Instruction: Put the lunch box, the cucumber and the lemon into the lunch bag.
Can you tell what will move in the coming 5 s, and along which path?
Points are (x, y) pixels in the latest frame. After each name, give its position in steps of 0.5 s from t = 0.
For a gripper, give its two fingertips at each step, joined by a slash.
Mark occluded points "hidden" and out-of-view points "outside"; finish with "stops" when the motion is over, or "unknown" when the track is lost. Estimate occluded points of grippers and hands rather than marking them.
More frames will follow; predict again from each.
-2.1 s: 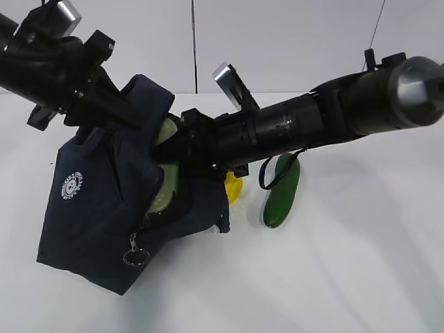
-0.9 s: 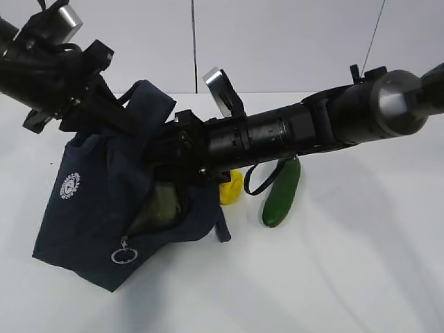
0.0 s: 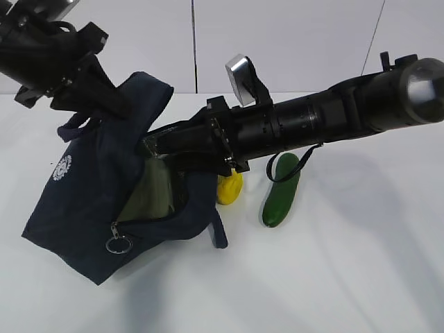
robot's left gripper: (138, 117)/(138, 117) (132, 119)/(132, 119) (129, 118)/(130, 118) (129, 115)/(130, 115) stops
robot's right gripper: (155, 148)/(168, 163) (171, 147)/(183, 164) (214, 165)/(232, 177) (277, 144)/(303, 149) (277, 163)/(303, 170) (275, 156)/(300, 163) (274, 162)/(299, 169) (270, 155)/(304, 163) (269, 169)/(302, 177) (268, 172)/(300, 180) (271, 174)/(296, 181)

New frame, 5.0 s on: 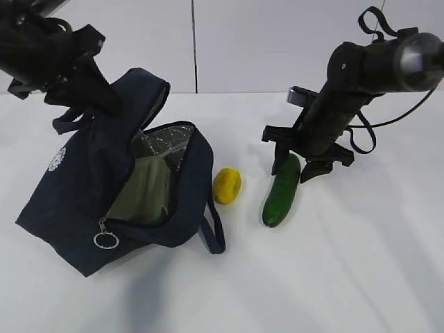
pale green lunch box: (137, 191) (137, 191) (137, 191) (137, 191) (137, 191) (137, 191) (138, 190) (139, 189) (139, 189) (136, 190) (127, 189)
green cucumber: (282, 190) (283, 191) (285, 190) (273, 176) (237, 159) (191, 148) (164, 157) (143, 164) hidden hidden hidden
robot's left gripper: (130, 113)/(130, 113) (130, 113)/(130, 113) (130, 113)/(131, 112) (131, 112)/(131, 112) (131, 112)/(131, 112) (131, 112)/(131, 112) (132, 112)/(132, 112) (134, 111)/(134, 111) (134, 111)/(134, 111) (128, 116)/(128, 116) (113, 114)/(113, 114)
robot's right gripper: (271, 174)/(296, 181) (273, 175)/(294, 180) (275, 175)/(292, 180) (269, 158)/(287, 162) (226, 137)/(242, 147) (182, 127)/(197, 139) (133, 127)/(151, 139) (130, 135)/(145, 147) (122, 130)/(144, 146) (124, 139)/(146, 156) (155, 127)/(179, 138)

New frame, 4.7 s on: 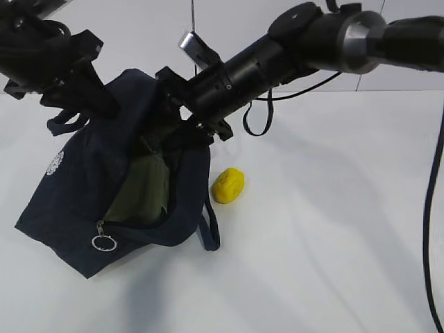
navy lunch bag: (116, 180) (104, 176) stops
pale green lunch box: (135, 190) (121, 189) (118, 189) stops
yellow lemon: (228, 186) (228, 186) (228, 186) (228, 186) (228, 186) (228, 186) (228, 186) (228, 186) (229, 185) (230, 172) (211, 132)
robot's left gripper: (125, 116)/(126, 116) (99, 111)/(100, 111) (93, 116)/(93, 116) (92, 116)/(93, 116) (92, 115)/(93, 115) stops
robot's right gripper: (135, 132)/(158, 148) (175, 127)/(200, 134) (226, 142)/(255, 147) (226, 158)/(253, 167) (218, 166)/(249, 179) (214, 164)/(245, 177) (213, 172)/(243, 185) (213, 179)/(242, 192) (216, 181)/(238, 191) (217, 174)/(240, 182) (206, 120)/(229, 128)

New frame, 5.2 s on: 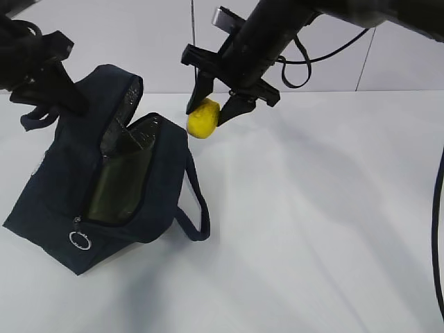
yellow lemon: (203, 119) (141, 117) (120, 141) (105, 173) (93, 201) (97, 198) stops
robot's right gripper: (188, 113)/(212, 123) (126, 105)/(151, 120) (106, 121)/(129, 136) (105, 123)/(131, 139) (118, 133)/(144, 143) (150, 117)/(178, 122) (177, 131)/(205, 135) (166, 170)/(193, 180) (155, 171)/(179, 183) (161, 181)/(183, 193) (163, 200)/(177, 207)

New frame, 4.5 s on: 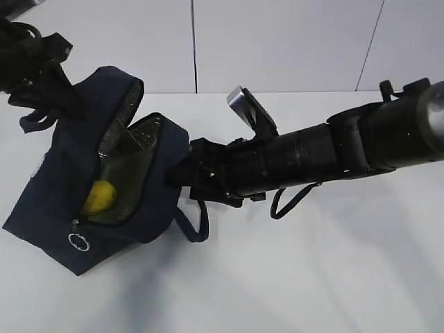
navy lunch bag: (101, 177) (101, 176) (101, 176) (109, 174) (147, 168) (194, 161) (242, 164) (259, 159) (254, 162) (252, 162) (250, 162)
yellow lemon: (98, 198) (97, 198) (96, 198) (103, 195) (141, 181) (182, 175) hidden hidden hidden hidden hidden
robot's left gripper: (93, 116)/(93, 116) (93, 116)/(93, 116) (93, 116)/(93, 116) (96, 116)/(96, 116) (125, 122)/(126, 122) (182, 123)/(182, 123) (225, 125)/(225, 124) (243, 133)/(243, 133) (241, 128)/(241, 128) (239, 126)/(239, 125) (234, 126)/(234, 126)
robot's right gripper: (161, 180)/(183, 192) (163, 200)/(177, 207) (167, 203)/(169, 204) (168, 189)/(168, 189) (191, 151)/(191, 151) (234, 137)/(234, 137) (276, 136)/(276, 136) (271, 120)/(271, 120) (271, 127)/(271, 127) (272, 126)/(272, 126) (266, 129)/(266, 129)

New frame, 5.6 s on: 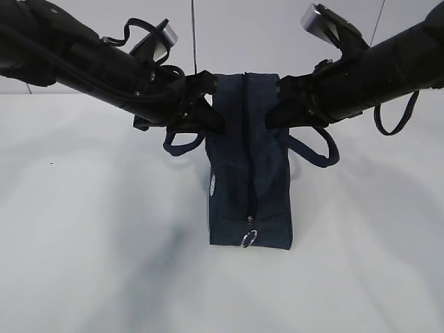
robot's right gripper: (264, 124)/(264, 124) (258, 122)/(265, 123) (256, 119)/(268, 120) (269, 119)/(280, 114) (294, 142)/(302, 135) (309, 117)/(317, 109) (338, 89)/(349, 82) (386, 161)/(397, 151) (379, 204)/(391, 191) (354, 259)/(365, 245) (337, 309)/(347, 291)

